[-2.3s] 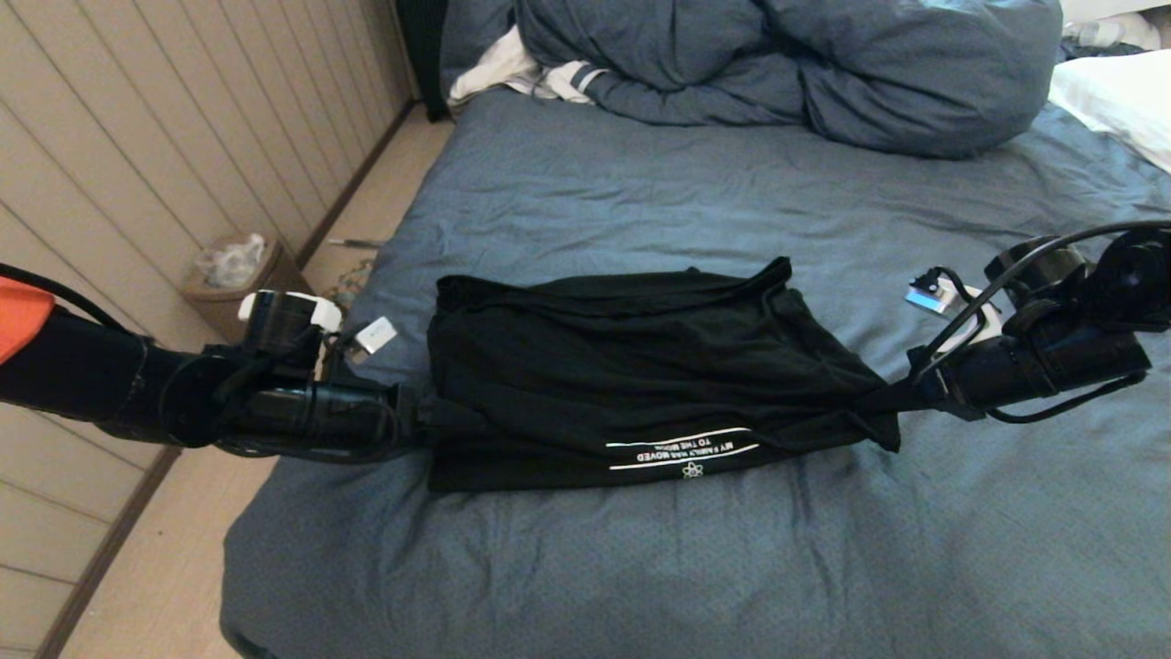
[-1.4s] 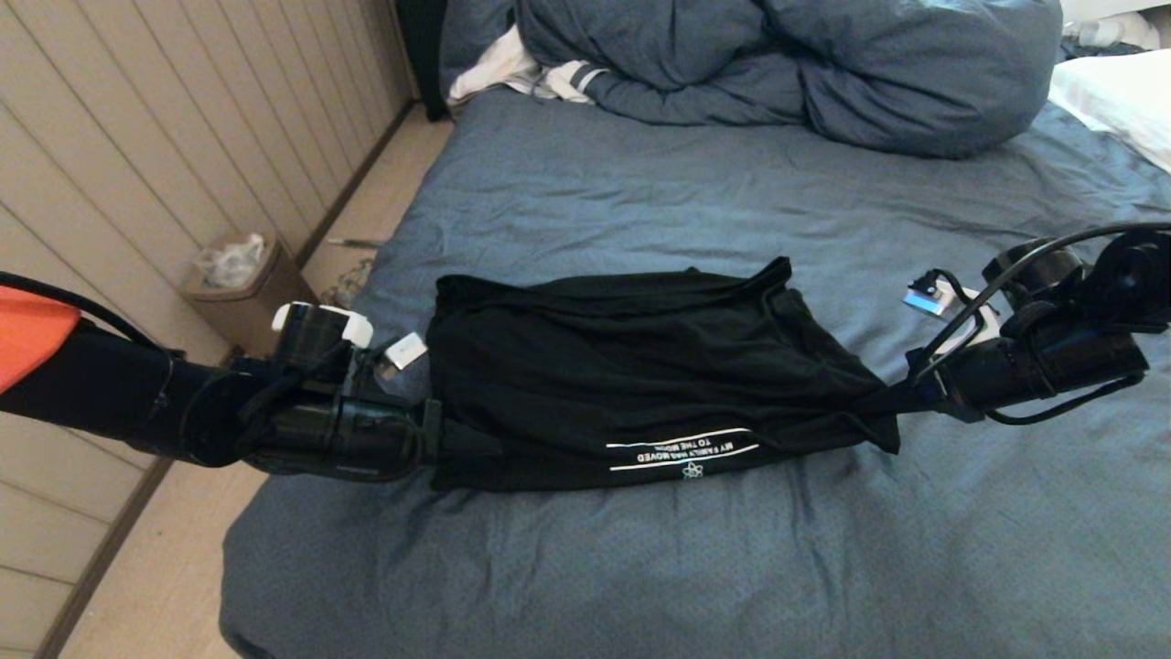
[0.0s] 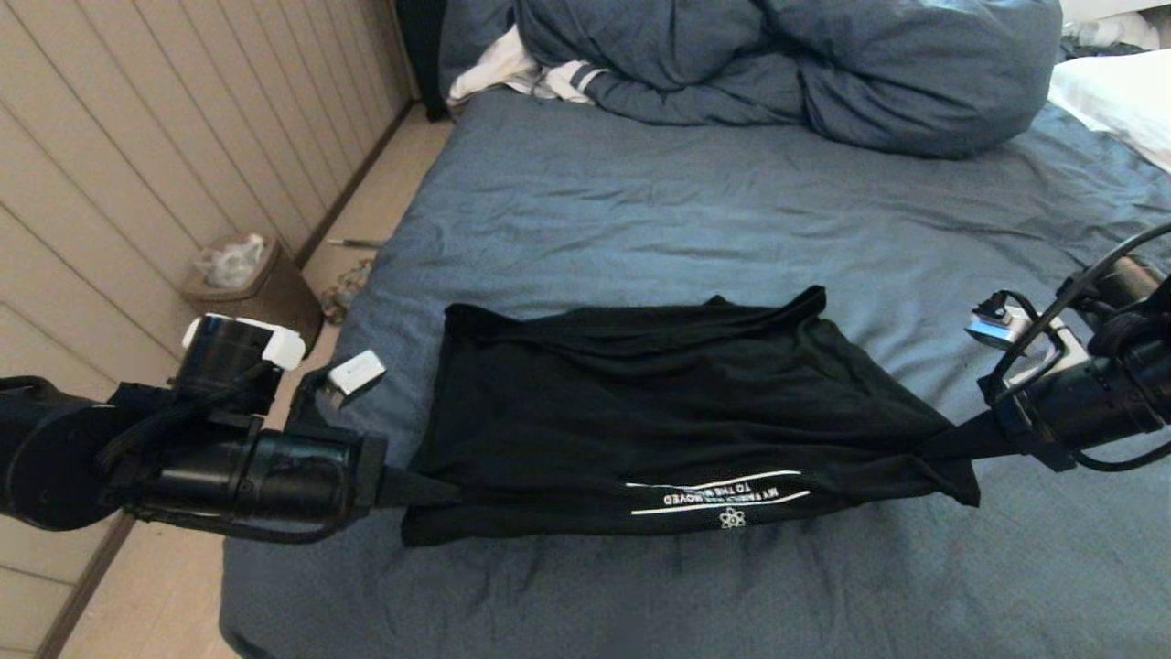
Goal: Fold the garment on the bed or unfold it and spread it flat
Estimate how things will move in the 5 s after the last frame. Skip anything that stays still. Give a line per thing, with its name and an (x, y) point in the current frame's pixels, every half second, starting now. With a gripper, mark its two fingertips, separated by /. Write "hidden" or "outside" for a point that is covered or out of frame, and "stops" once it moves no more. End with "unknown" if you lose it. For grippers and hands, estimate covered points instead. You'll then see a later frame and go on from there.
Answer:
black printed T-shirt: (670, 421) (674, 460) stops
robot's left gripper: (457, 503)/(458, 503) (445, 556)/(446, 556) (420, 572)/(442, 566) (371, 421)/(391, 407) (491, 376)/(492, 376) (553, 420)/(554, 420) (569, 406)/(570, 406) (572, 378)/(572, 378) (558, 333)/(558, 333) (541, 339)/(542, 339) (519, 314)/(520, 314)
robot's right gripper: (917, 458)/(919, 459) (940, 493)/(941, 494) (928, 493)/(957, 504) (919, 407)/(942, 415) (793, 355)/(794, 355) (722, 388)/(724, 388) (682, 403)/(684, 402) (668, 398)/(670, 398) (661, 352)/(663, 352) (665, 340)/(667, 340) (675, 289)/(677, 289)

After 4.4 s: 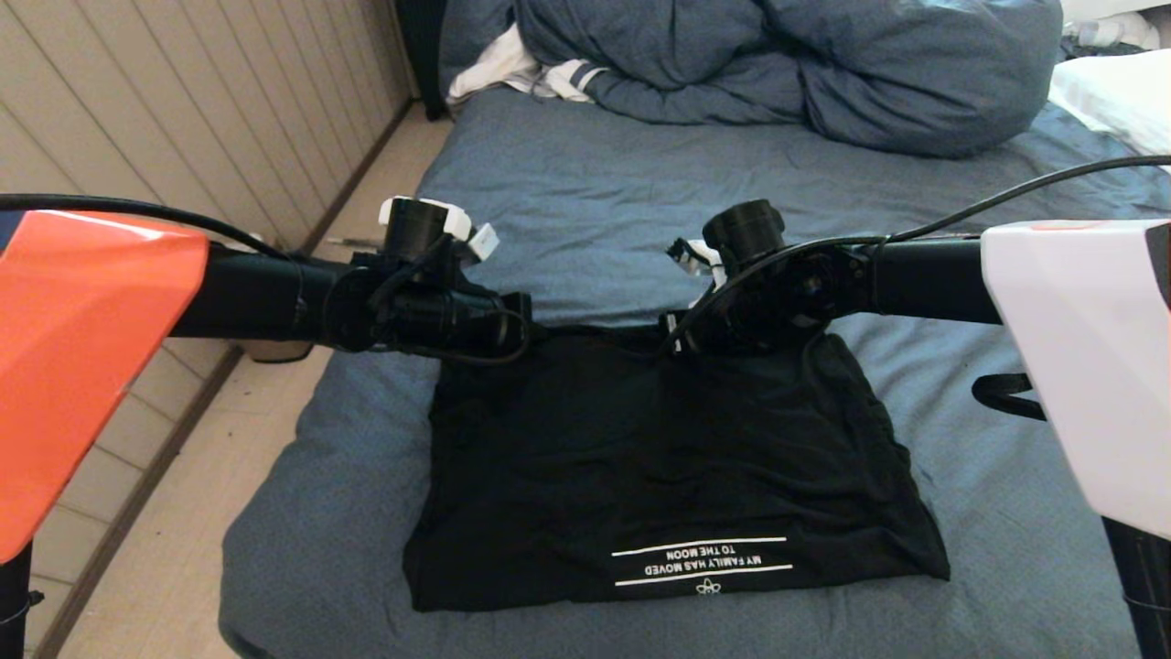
robot's left gripper: (542, 336)/(543, 336) (527, 322)/(528, 322) (484, 288)/(485, 287) (487, 359)/(488, 359) (502, 372)/(502, 372) (484, 345)/(485, 345) (457, 317)/(458, 316) (409, 281)/(410, 280) (374, 315)/(375, 315) (374, 377)/(375, 376) (374, 390)/(375, 389)
robot's right gripper: (664, 343)/(665, 343) (676, 294)/(678, 294) (683, 277)/(685, 277) (746, 313)/(748, 313) (772, 328)/(774, 328) (803, 308)/(805, 308) (822, 304)/(825, 305) (843, 295)/(845, 296) (864, 323)/(866, 323) (850, 364)/(884, 374) (848, 401)/(896, 416)

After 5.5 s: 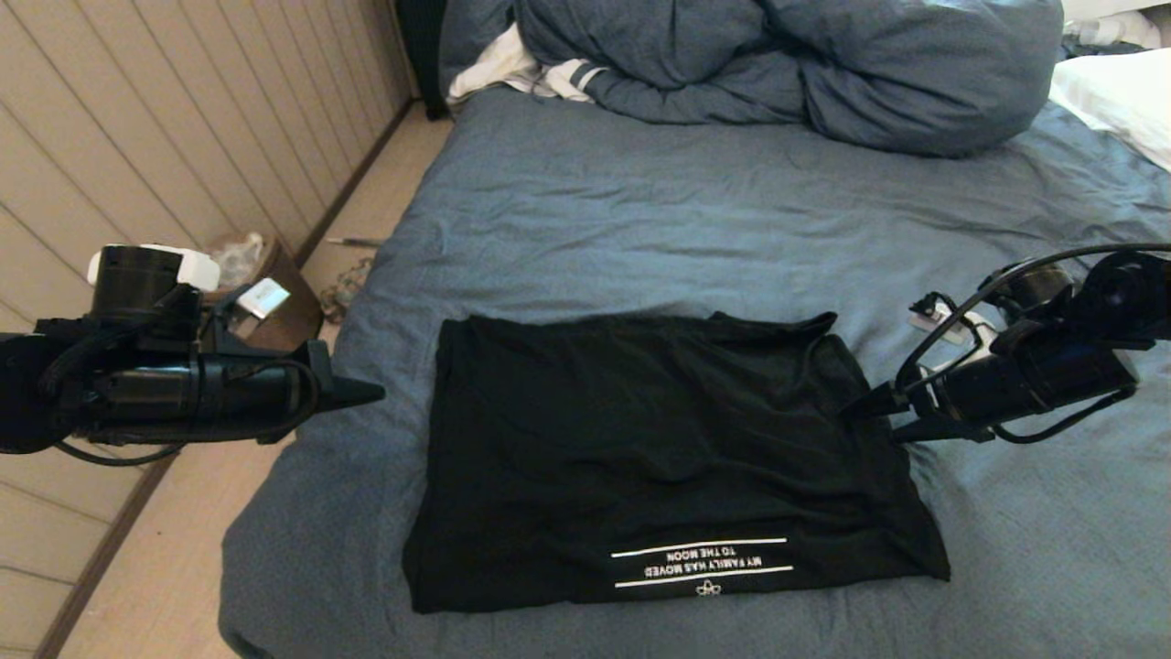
black printed T-shirt: (670, 461) (670, 461) (670, 461) (670, 461) (709, 458) (779, 461) (791, 463) (771, 463) (750, 463) (726, 466) (716, 467)
robot's left gripper: (378, 399)/(378, 398) (388, 409)/(389, 408) (389, 416)/(390, 416) (394, 419)/(395, 418) (394, 420)/(394, 419) (390, 418)/(391, 417) (391, 419)/(392, 419) (392, 425)/(393, 424) (397, 433)/(397, 432) stops
robot's right gripper: (835, 422)/(887, 440) (802, 421)/(853, 441) (814, 423)/(836, 432) (836, 421)/(839, 422) (897, 403)/(900, 404) (978, 417)/(981, 419) (1057, 382)/(1061, 383) (953, 355)/(956, 356) (792, 349)/(795, 350) (690, 371)/(693, 371) (645, 396)/(648, 396)

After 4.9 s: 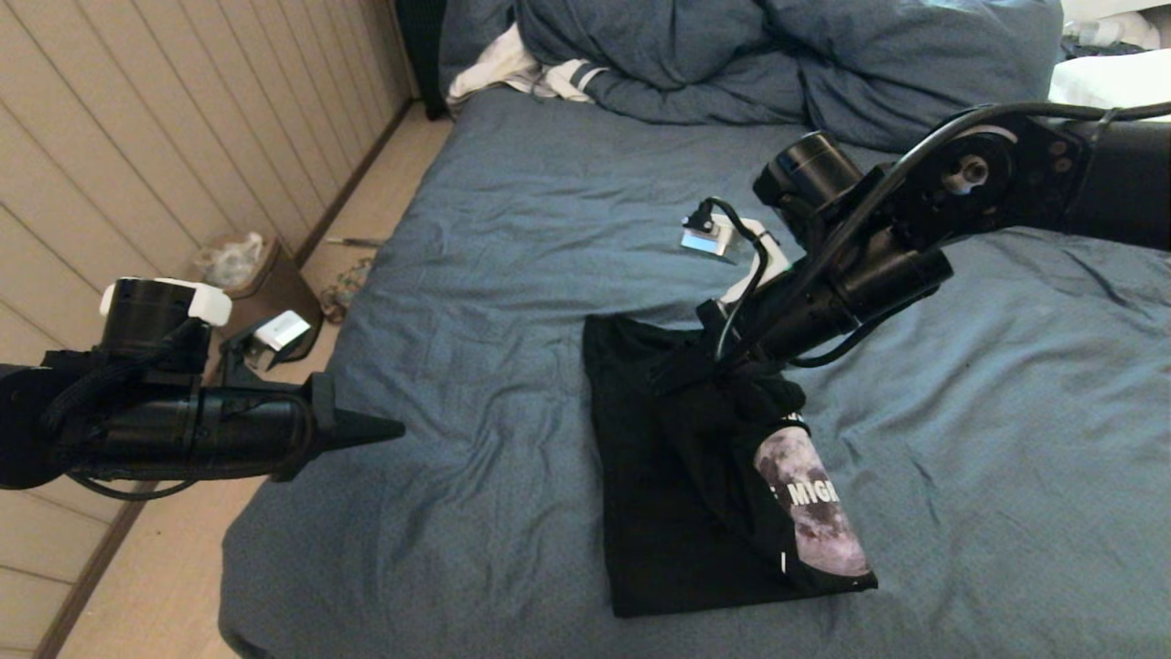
robot's right gripper: (652, 390)/(655, 390) (627, 406)/(647, 401) (614, 391)/(661, 380) (710, 370)/(721, 369) (765, 430)/(767, 430) (749, 448)/(751, 447) (717, 436)/(719, 436) (646, 484)/(648, 483) (612, 505)/(614, 503) (679, 465)/(681, 464) (678, 510)/(680, 509)

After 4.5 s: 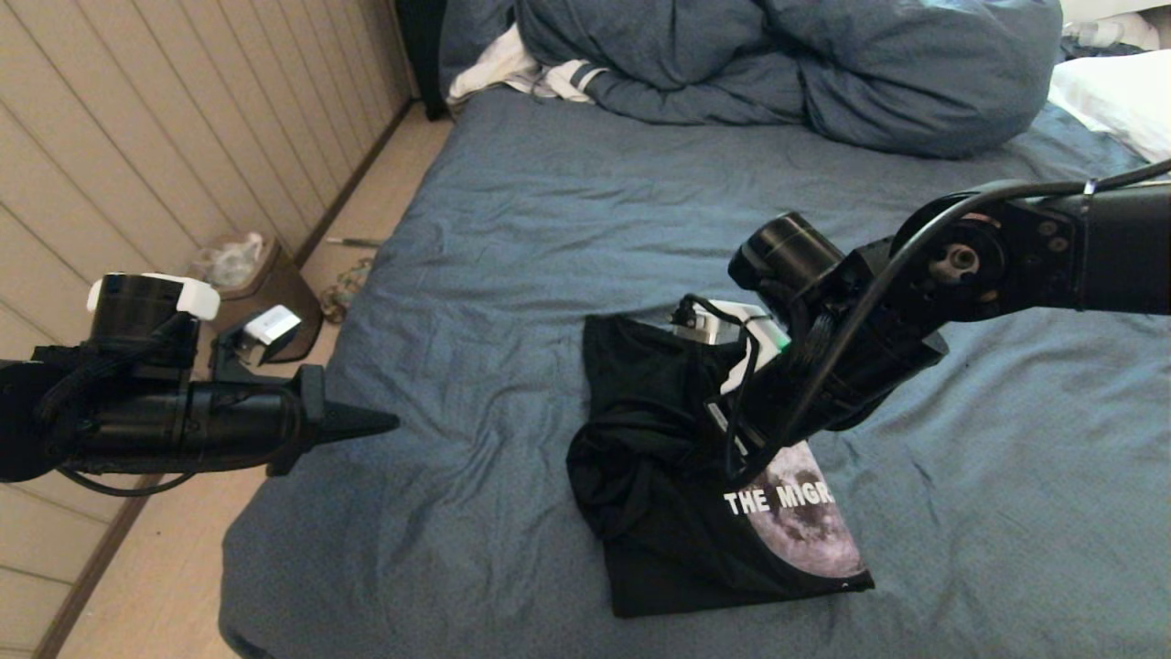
robot's left gripper: (392, 428)/(393, 427) (393, 430)/(393, 429) (394, 431)/(395, 430) (394, 432)/(395, 431) (396, 433)/(396, 432) (397, 435)/(397, 434) (397, 436)/(398, 436) (400, 439)/(401, 438) (403, 437)/(404, 436) (406, 437)/(406, 437) (366, 402)/(366, 401)
robot's right gripper: (682, 471)/(684, 470) (676, 513)/(678, 512) (633, 592)/(635, 590) (648, 580)/(650, 578) (743, 508)/(745, 507) (765, 518)/(766, 517) (696, 446)/(698, 445) (636, 378)/(638, 377) (580, 330)/(582, 329) (583, 300)/(585, 299) (657, 280)/(659, 279)

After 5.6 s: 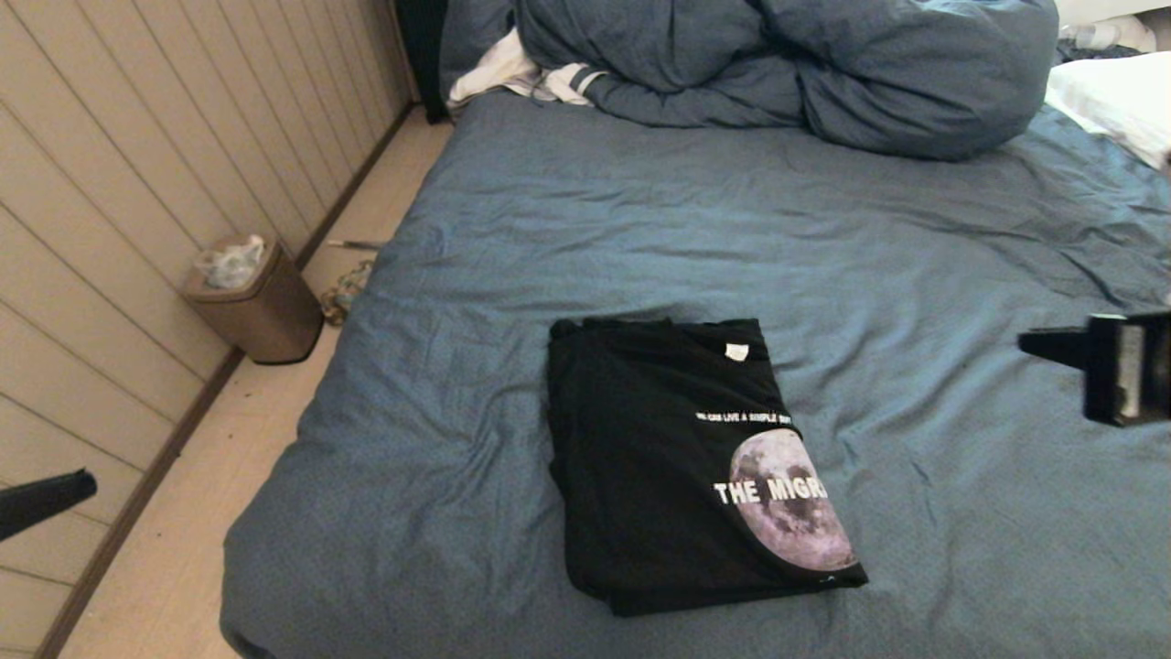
robot's left gripper: (95, 480)/(95, 480) outside outside outside outside outside outside outside outside outside (24, 558)/(27, 558)
robot's right gripper: (1010, 338)/(1015, 337) outside outside (1152, 653)/(1156, 653) outside outside outside outside outside outside (1025, 283)/(1028, 283)

